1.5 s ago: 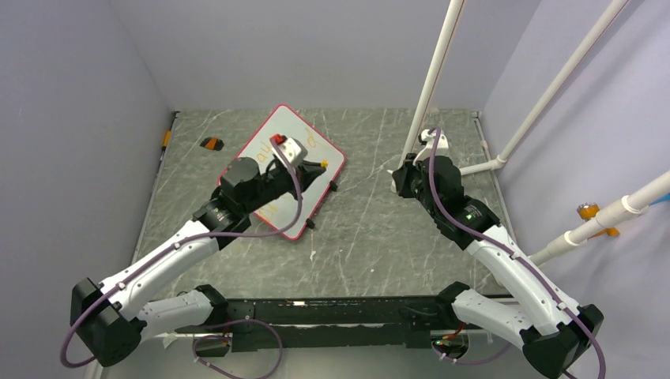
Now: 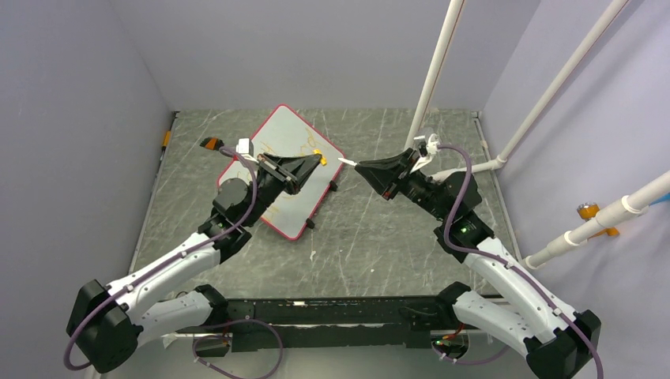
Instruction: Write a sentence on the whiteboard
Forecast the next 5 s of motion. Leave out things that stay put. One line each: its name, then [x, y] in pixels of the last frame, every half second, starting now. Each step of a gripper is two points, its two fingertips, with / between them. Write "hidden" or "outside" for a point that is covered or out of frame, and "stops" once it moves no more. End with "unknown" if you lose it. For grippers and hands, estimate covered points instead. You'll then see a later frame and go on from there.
white marker pen: [359, 165] [358, 167] [358, 169] [357, 170] [357, 171] [357, 171] [356, 171] [354, 170] [350, 169] [347, 168] [342, 165]
robot's right gripper: [357, 164]/[359, 162] [356, 167]/[358, 164] [355, 167]/[357, 165] [353, 169]/[354, 166] [355, 170]/[357, 168] [354, 170]/[356, 168] [353, 170]/[355, 168] [353, 170]/[355, 167] [350, 168]/[352, 165] [338, 165]/[340, 162] [332, 162]/[334, 160]

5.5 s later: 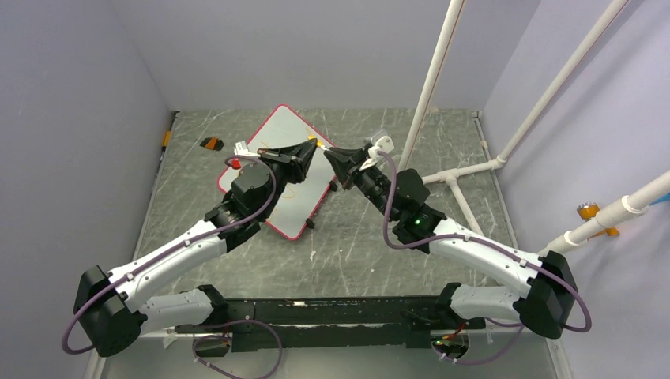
white marker pen: [335, 153] [330, 139] [328, 138] [328, 143] [340, 157] [355, 200] [355, 225] [354, 230] [350, 243] stops
yellow marker cap: [315, 141] [312, 127] [310, 127] [311, 133] [322, 147] [338, 193] [337, 221] [336, 227] [332, 234] stops
robot's left gripper: [317, 142]/[317, 142] [316, 129]/[316, 129] [317, 128]/[316, 127] [338, 156]/[338, 146] [309, 182]/[314, 166] [245, 187]/[272, 174] [214, 189]/[251, 182] [211, 190]/[248, 186] [211, 190]/[248, 187] [210, 183]/[249, 183] [213, 164]/[253, 168]
robot's right gripper: [325, 151]/[327, 149] [322, 137]/[325, 136] [325, 134]/[327, 133] [323, 141]/[326, 139] [334, 154]/[337, 152] [348, 197]/[351, 196] [344, 222]/[346, 221] [342, 225]/[345, 223] [344, 224]/[364, 216] [349, 201]/[372, 191] [365, 206]/[388, 193]

